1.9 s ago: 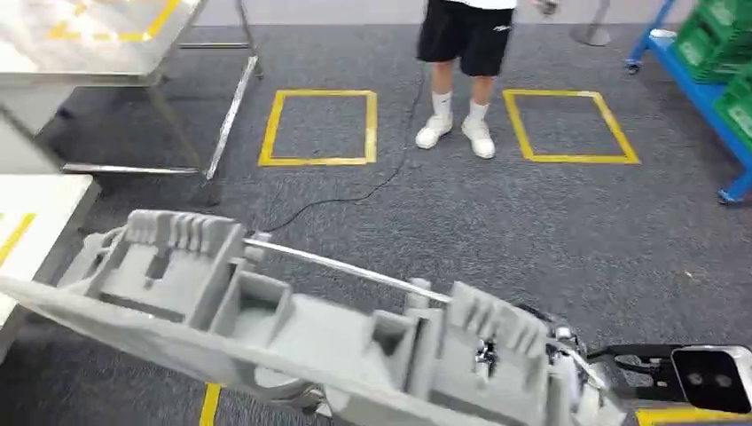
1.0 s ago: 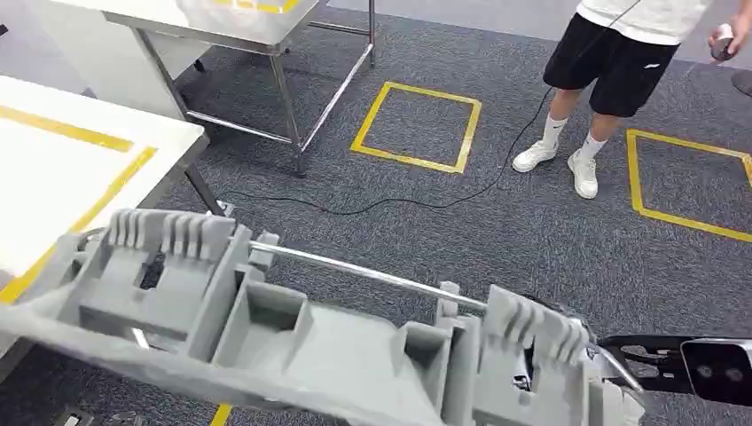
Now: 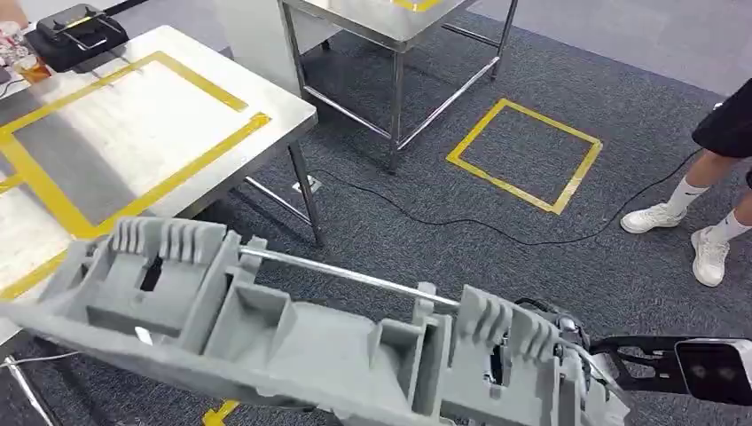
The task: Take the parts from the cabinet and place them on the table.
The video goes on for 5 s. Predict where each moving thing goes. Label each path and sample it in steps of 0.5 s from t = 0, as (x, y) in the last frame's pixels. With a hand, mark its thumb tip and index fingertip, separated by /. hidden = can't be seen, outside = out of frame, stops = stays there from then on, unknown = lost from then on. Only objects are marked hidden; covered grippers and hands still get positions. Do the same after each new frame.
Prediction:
gray plastic hubcap: (310, 347) (308, 349) (308, 348) (318, 337) (322, 338) (314, 359) (305, 375) (298, 387) (291, 399) (290, 408) (291, 411)
right robot hand: (571, 421)/(566, 374) (570, 422)/(565, 376) (571, 422)/(565, 376) (579, 419)/(572, 373) (584, 420)/(577, 373) (584, 423)/(578, 380) (585, 424)/(580, 389) (587, 424)/(584, 397) (589, 424)/(588, 404) (590, 424)/(590, 409) (592, 424)/(593, 411)

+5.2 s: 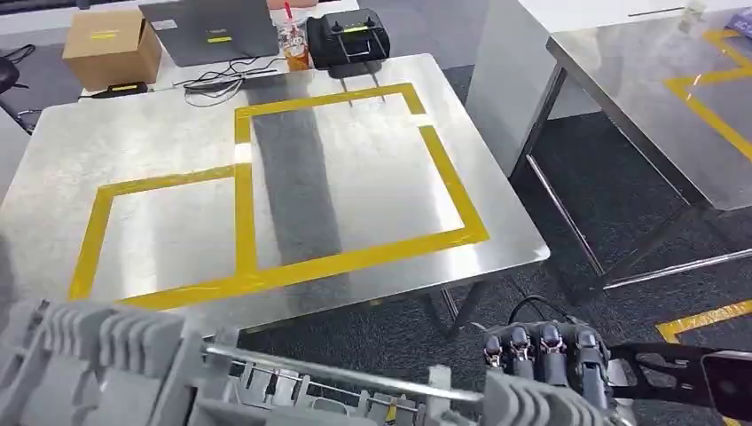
gray plastic hubcap: (291, 412) (305, 357) (347, 289) (371, 251) (401, 225) (440, 201) (460, 182) (454, 168) (446, 170) (440, 179) (432, 207)
right robot hand: (593, 424)/(595, 412) (576, 422)/(576, 391) (578, 382)/(582, 340) (555, 319)/(556, 276) (541, 270)/(540, 232) (537, 234)/(534, 202) (528, 203)/(527, 177) (512, 181)/(517, 158) (491, 183)/(490, 163) (468, 205)/(460, 179) (439, 255)/(431, 230)

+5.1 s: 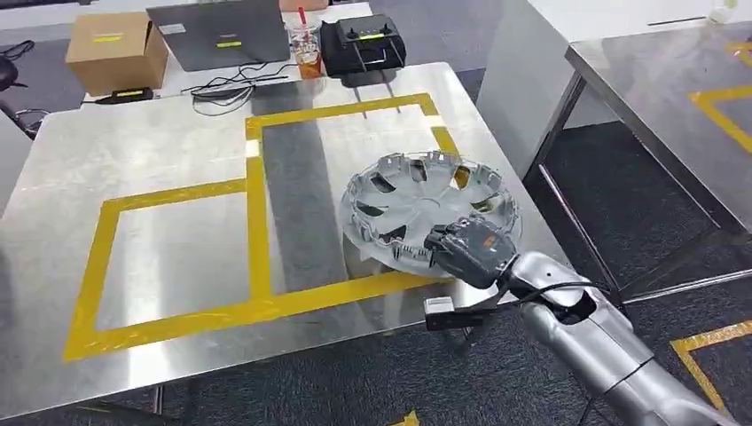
gray plastic hubcap: (430, 214) (412, 231) (422, 229) (415, 228) (415, 225) (416, 221) (421, 204) (425, 183) (423, 168) (426, 152) (420, 138)
right robot hand: (432, 266)/(425, 242) (436, 294)/(417, 241) (452, 280)/(432, 220) (495, 225)/(516, 138) (589, 265)/(572, 158) (683, 306)/(627, 179) (681, 310)/(621, 186) (665, 301)/(600, 192) (649, 296)/(593, 219) (620, 314)/(583, 280) (598, 354)/(577, 343)

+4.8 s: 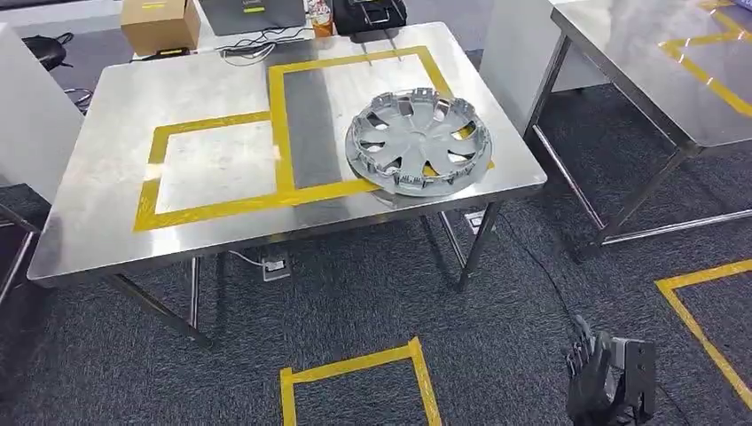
gray plastic hubcap: (418, 142) (423, 131) (421, 117) (429, 98) (425, 80) (426, 65) (428, 52) (429, 41) (431, 31) (432, 21) (432, 15)
right robot hand: (604, 335)/(579, 317) (590, 382)/(574, 383) outside outside outside outside outside outside outside outside outside

